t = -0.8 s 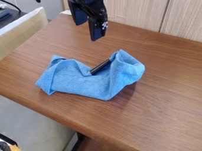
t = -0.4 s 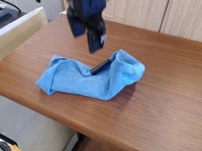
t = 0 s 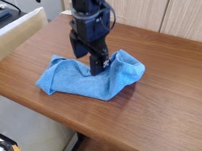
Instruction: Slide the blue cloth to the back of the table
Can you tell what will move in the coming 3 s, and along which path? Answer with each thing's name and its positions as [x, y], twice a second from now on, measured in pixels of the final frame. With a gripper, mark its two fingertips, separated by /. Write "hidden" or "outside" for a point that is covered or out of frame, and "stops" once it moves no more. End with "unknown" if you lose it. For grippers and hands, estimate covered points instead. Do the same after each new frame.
blue cloth: [92, 77] [93, 76] [96, 73] [104, 63] [115, 49] [117, 43] [117, 42]
black robot gripper: [80, 57]/[96, 74] [79, 74]/[94, 91] [83, 75]/[98, 91] [92, 67]/[107, 81] [103, 53]/[118, 65] [105, 47]/[120, 58] [105, 39]/[119, 50]

